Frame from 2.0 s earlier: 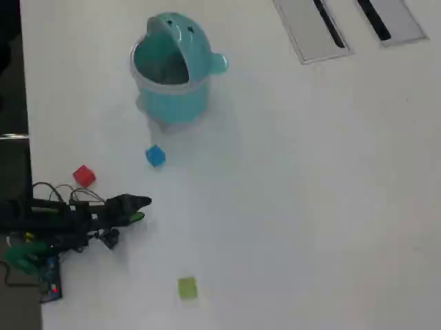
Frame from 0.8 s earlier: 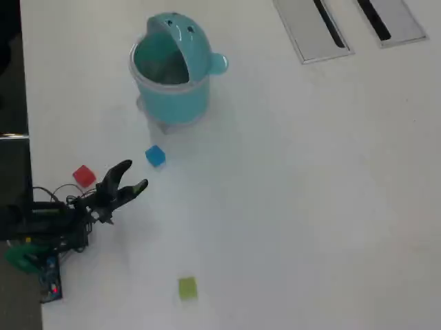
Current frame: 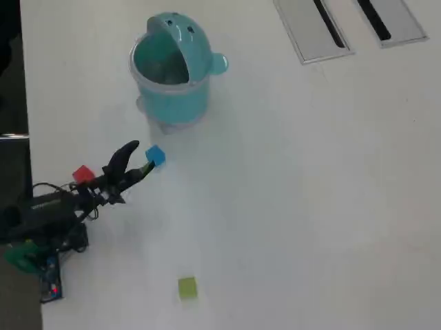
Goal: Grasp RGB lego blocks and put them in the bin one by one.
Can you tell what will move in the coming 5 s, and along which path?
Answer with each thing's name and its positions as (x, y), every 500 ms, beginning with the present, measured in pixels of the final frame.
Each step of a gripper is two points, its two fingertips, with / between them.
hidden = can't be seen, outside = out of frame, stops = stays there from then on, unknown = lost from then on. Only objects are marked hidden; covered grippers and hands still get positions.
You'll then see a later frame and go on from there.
red lego block: (84, 176) (84, 176) (84, 176) (84, 176) (84, 176) (84, 176) (84, 176) (84, 176) (84, 175) (83, 154) (87, 108)
gripper: (144, 142)/(151, 154) (147, 129)/(153, 145) (105, 130)/(118, 138) (74, 149)/(87, 146) (69, 172)/(80, 165) (76, 182)/(87, 175) (79, 178)/(90, 171) (79, 182)/(90, 175) (81, 180)/(88, 176) (80, 155)/(88, 153) (86, 111)/(95, 113)

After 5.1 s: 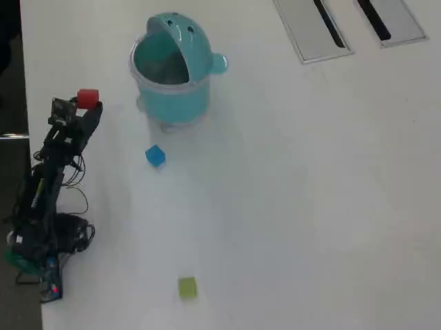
red lego block: (87, 99) (113, 58) (141, 56) (158, 71) (172, 83) stops
gripper: (85, 100)/(94, 102) (109, 58)/(118, 61) (139, 54)/(147, 57) (150, 55)/(159, 59) (150, 60)/(162, 64) (155, 73)/(166, 79) (179, 106)/(187, 116) (204, 161)/(207, 176) (207, 206)/(206, 221) (208, 263)/(205, 278) (203, 276)/(200, 291)

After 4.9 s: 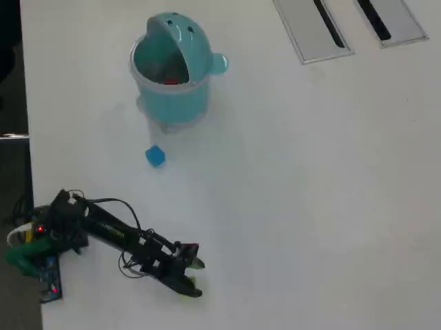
green lego block: (187, 288) (187, 288) (188, 290) (190, 279) (193, 234) (195, 190) (177, 146) (149, 104) (127, 57) (143, 54) hidden
gripper: (205, 274)/(202, 289) (186, 274)/(185, 288) (191, 287)/(190, 301) (196, 289)/(195, 298) (212, 246)/(211, 254) (209, 186)/(210, 194) (178, 137)/(182, 144) (137, 90)/(144, 95) (127, 51)/(135, 53) (143, 47)/(150, 49) (142, 41)/(155, 45)

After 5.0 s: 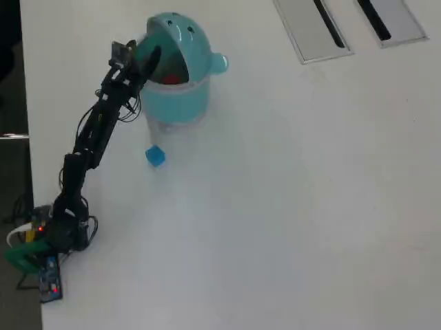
gripper: (142, 41)/(155, 45) (130, 55)/(142, 62) (112, 69)/(125, 75) (126, 80)/(137, 86) (153, 99)/(162, 106) (158, 111)/(167, 119) (137, 130)/(145, 138) (130, 138)/(139, 145) (135, 141)/(144, 147) (140, 144)/(149, 151) (148, 149)/(157, 157)

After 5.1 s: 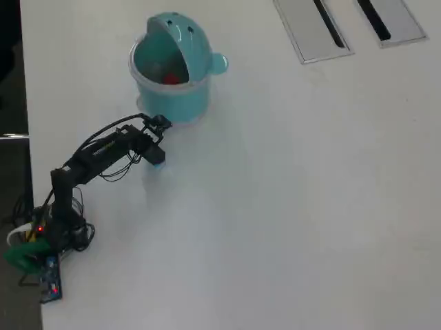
blue lego block: (156, 155) hidden hidden (137, 100) (123, 54) (140, 60) (151, 61) hidden hidden (182, 83) (182, 83)
gripper: (149, 150)/(157, 157) (148, 153)/(157, 160) (149, 154)/(155, 158) (132, 95)/(139, 99) (122, 51)/(130, 55) (135, 59)/(143, 62) (153, 58)/(160, 61) (148, 50)/(158, 55) (127, 60)/(138, 67) (108, 59)/(120, 67) (87, 73)/(100, 81)

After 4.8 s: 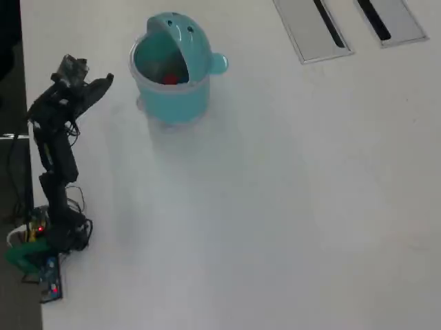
gripper: (94, 62)/(107, 70) (74, 102)/(87, 110) (82, 106)/(96, 116) (94, 96)/(107, 109) (116, 99)/(127, 113) (141, 118)/(148, 131) (154, 146)/(159, 157) (152, 161)/(157, 171) (148, 177)/(152, 187) (145, 182)/(150, 191) (152, 193)/(152, 203)

